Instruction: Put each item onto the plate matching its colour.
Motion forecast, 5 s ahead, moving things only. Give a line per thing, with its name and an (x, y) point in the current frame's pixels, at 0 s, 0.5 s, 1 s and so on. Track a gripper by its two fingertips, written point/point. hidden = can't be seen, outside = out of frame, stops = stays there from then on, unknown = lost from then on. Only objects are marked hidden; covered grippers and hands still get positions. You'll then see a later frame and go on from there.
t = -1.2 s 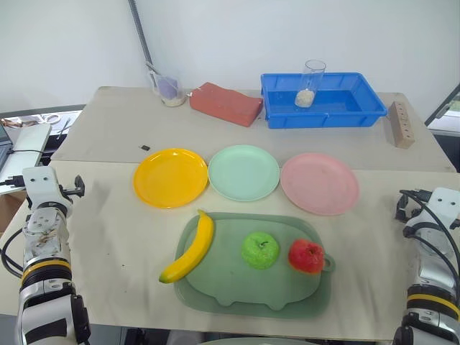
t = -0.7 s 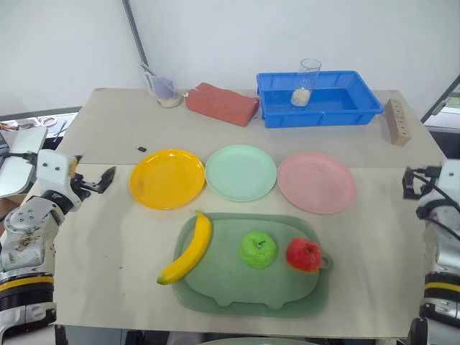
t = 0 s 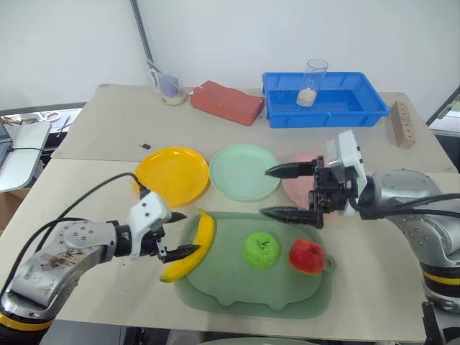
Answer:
yellow banana: (193, 251) (199, 244) (196, 204) (171, 165) (162, 172) stops
green apple: (260, 250) (261, 251) (262, 252) (262, 252) (262, 252) (261, 251) (259, 238) (251, 189) (249, 166) stops
left gripper: (201, 247)/(187, 216) (208, 253)/(199, 230) (199, 216)/(189, 201) (178, 175)/(165, 166) (181, 162)/(162, 143) (191, 215)/(183, 179) (201, 260)/(201, 212) (206, 215)/(195, 178) (215, 193)/(195, 165) (219, 244)/(220, 202) (223, 269)/(231, 221)
right gripper: (259, 211)/(264, 172) (248, 233)/(246, 189) (242, 226)/(242, 180) (233, 195)/(242, 158) (246, 200)/(257, 165) (256, 234)/(260, 199) (260, 252)/(260, 219) (251, 195)/(260, 172) (249, 170)/(263, 148) (288, 240)/(291, 207) (304, 270)/(304, 237)

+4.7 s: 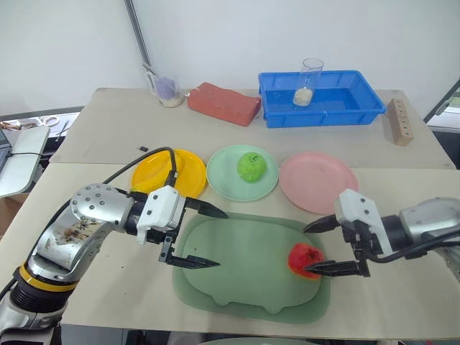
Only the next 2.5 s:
red apple: (307, 262) (308, 261) (319, 208) (326, 181) (320, 190) (316, 195)
left gripper: (221, 265)/(229, 217) (224, 272)/(232, 224) (239, 232)/(235, 191) (245, 211)/(235, 174) (155, 163)/(128, 147) (83, 141)/(46, 137)
right gripper: (304, 269)/(303, 231) (305, 271)/(306, 242) (311, 213)/(323, 195) (312, 185)/(331, 169) (356, 167)/(385, 160) (395, 165)/(430, 161)

